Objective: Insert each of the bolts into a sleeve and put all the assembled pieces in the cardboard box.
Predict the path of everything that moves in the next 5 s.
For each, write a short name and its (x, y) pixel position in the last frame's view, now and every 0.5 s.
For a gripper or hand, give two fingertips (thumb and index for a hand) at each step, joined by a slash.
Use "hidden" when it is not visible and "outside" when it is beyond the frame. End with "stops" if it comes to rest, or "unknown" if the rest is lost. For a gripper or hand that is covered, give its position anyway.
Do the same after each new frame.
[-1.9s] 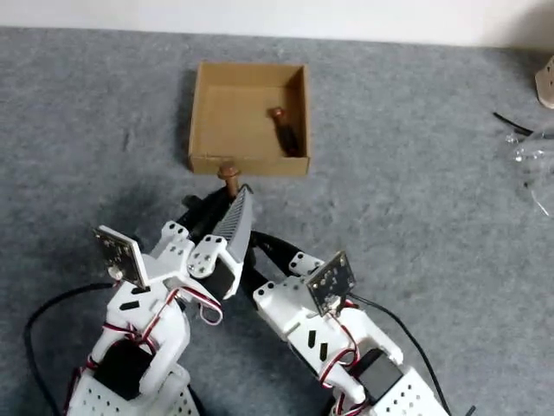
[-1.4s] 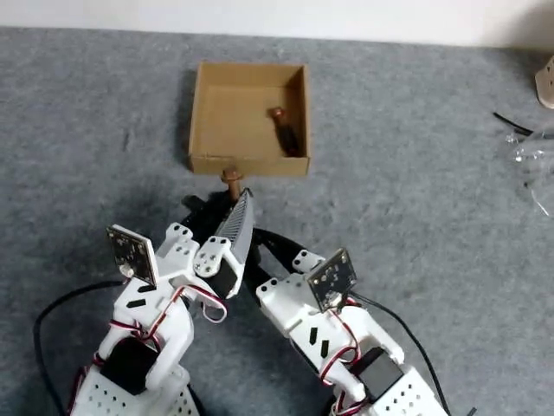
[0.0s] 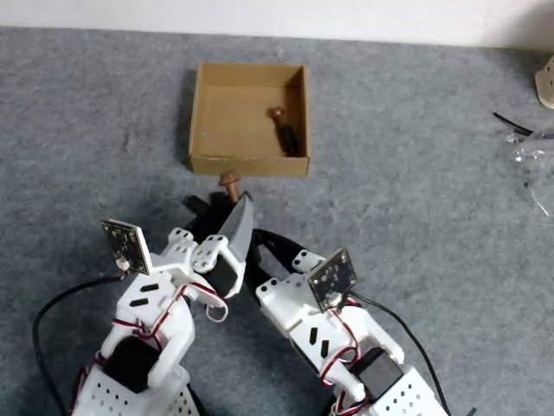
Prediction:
copper bolt: (236, 200) (241, 208) (246, 217) (250, 232) (253, 240) (253, 239) (253, 239) (258, 235) (272, 218) (285, 174) (293, 108)
black sleeve: (249, 241) (252, 243) (254, 243) (254, 244) (254, 245) (254, 245) (254, 245) (259, 241) (272, 224) (285, 180) (289, 116)
left gripper: (230, 196)/(247, 193) (236, 209)/(252, 205) (239, 212)/(260, 210) (234, 210)/(271, 213) (216, 202)/(277, 211) (201, 235)/(252, 237) (145, 222)/(152, 224) (129, 228)/(136, 228) (126, 226)/(132, 226) stops
right gripper: (242, 241)/(255, 231) (245, 242)/(260, 232) (246, 241)/(264, 231) (245, 240)/(262, 229) (244, 239)/(261, 228) (244, 239)/(261, 228) (244, 239)/(261, 228) (249, 236)/(267, 225) (263, 220)/(282, 209) (275, 177)/(295, 168) (283, 113)/(303, 107)

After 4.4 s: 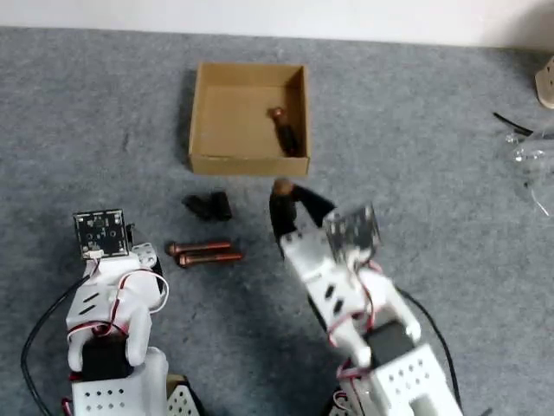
copper bolt with black sleeve: (286, 133) hidden (285, 134) (280, 135) (263, 137) (255, 139) hidden hidden hidden (248, 140) (248, 140)
copper bolt: (284, 196) (290, 109) (301, 104) (294, 107) (291, 112) stops
black sleeve: (284, 202) (289, 116) hidden hidden hidden hidden hidden (293, 119) stops
right gripper: (274, 198)/(293, 188) (280, 114)/(300, 108) (293, 110)/(309, 105) (284, 112)/(303, 106) (276, 105)/(302, 98) (267, 104)/(292, 100) (242, 143)/(265, 134) (216, 181)/(238, 168) (204, 200)/(228, 187) (200, 207)/(228, 194) (198, 205)/(227, 194)
hand on the right: outside outside (335, 413)/(337, 389) (312, 409)/(322, 384) (337, 412)/(334, 392) (368, 414)/(358, 408) outside outside outside outside outside

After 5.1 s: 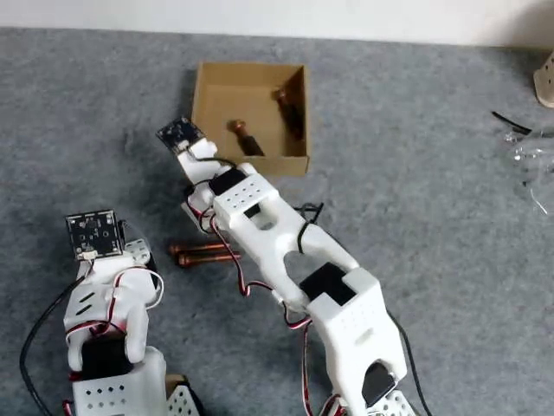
black sleeve: hidden hidden hidden hidden hidden (241, 197) (272, 212) (299, 225) (309, 231) (319, 237) (319, 237)
left gripper: (119, 222)/(126, 222) (119, 222)/(126, 222) (119, 222)/(126, 222) (119, 222)/(126, 222) (119, 222)/(126, 222) (119, 222)/(126, 222) (119, 222)/(126, 222) (121, 221)/(128, 222) (124, 221)/(131, 221) (127, 220)/(134, 221) (152, 226)/(170, 235)
right gripper: (197, 205)/(227, 193) (205, 202)/(228, 195) (208, 201)/(227, 194) (214, 197)/(231, 191) (216, 192)/(233, 186) (229, 201)/(246, 193) (266, 225)/(285, 216) (291, 239)/(310, 231) (301, 244)/(320, 236) (310, 249)/(330, 242) (310, 249)/(330, 242)

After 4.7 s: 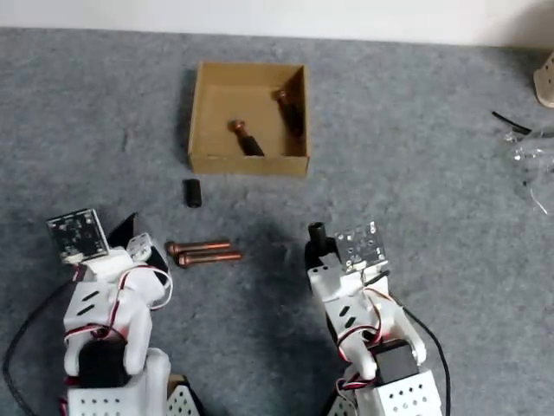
copper bolt: (197, 247) (197, 247) (197, 247) (197, 247) (197, 247) (197, 247) (197, 246) (195, 248) (193, 249) (185, 243) (159, 219)
copper bolt: (209, 258) (209, 258) (209, 258) (209, 258) (208, 258) (206, 258) (206, 259) (206, 268) (206, 277) (206, 283) (206, 283)
left gripper: (133, 214)/(141, 215) (165, 234)/(189, 249) (181, 248)/(223, 268) (176, 249)/(231, 259) (173, 252)/(220, 253) (177, 256)/(217, 249) (178, 255)/(213, 246) (179, 254)/(207, 245) (181, 253)/(200, 244) (175, 244)/(190, 236) (149, 217)/(165, 211)

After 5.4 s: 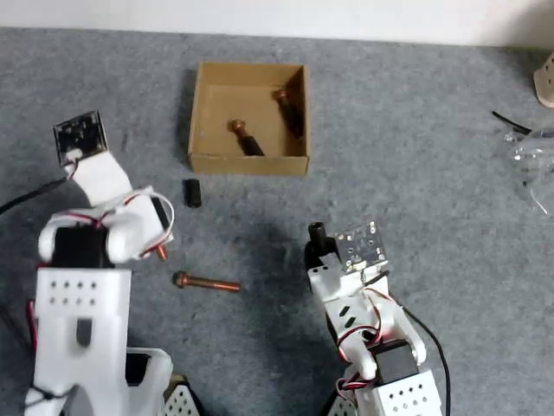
black sleeve: (319, 237) (318, 234) (294, 233) (267, 244) (265, 245) (266, 245) (267, 247) (267, 251) (267, 256) (267, 259) (269, 260)
copper bolt: (145, 227) (142, 231) (142, 206) (161, 188) (211, 208) (231, 213) (242, 213) (245, 219) (247, 227) (253, 238) (264, 251)
left gripper: (134, 220)/(150, 214) (131, 221)/(145, 217) (131, 196)/(146, 190) (151, 183)/(166, 175) (202, 201)/(218, 196) (221, 205)/(238, 201) (231, 205)/(248, 201) (234, 210)/(251, 207) (236, 216)/(252, 213) (242, 226)/(258, 224) (250, 239)/(273, 241)
right gripper: (310, 249)/(330, 242) (309, 247)/(329, 240) (287, 244)/(305, 236) (261, 255)/(278, 245) (259, 256)/(276, 246) (260, 256)/(277, 246) (260, 256)/(277, 246) (259, 259)/(277, 249) (259, 262)/(276, 252) stops

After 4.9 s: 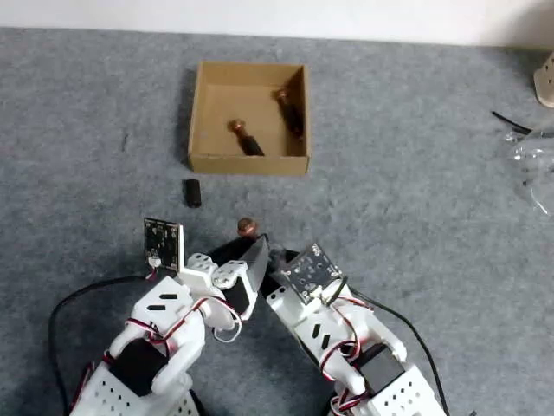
black sleeve: (268, 260) (272, 259) (278, 258) (279, 255) (282, 252) (283, 244) (259, 180) (227, 128) (263, 110) hidden hidden
copper bolt: (261, 249) (272, 259) (278, 258) (279, 253) (282, 251) (283, 243) (259, 179) (228, 128) (264, 110) (280, 106) (282, 111)
left gripper: (249, 236)/(265, 235) (246, 244)/(296, 253) (220, 225)/(267, 223) (175, 211)/(183, 212) (152, 210)/(160, 211) (131, 208)/(139, 211) (133, 211)/(141, 214) (132, 210)/(140, 212) (132, 208)/(140, 210) (132, 206)/(140, 208) (131, 203)/(139, 206)
right gripper: (260, 264)/(278, 254) (263, 262)/(281, 252) (268, 260)/(287, 250) (269, 257)/(287, 246) (273, 254)/(290, 244) (275, 247)/(292, 237) (251, 189)/(268, 177) (220, 133)/(237, 124) (256, 114)/(274, 106) (272, 110)/(290, 103) (275, 118)/(292, 111)

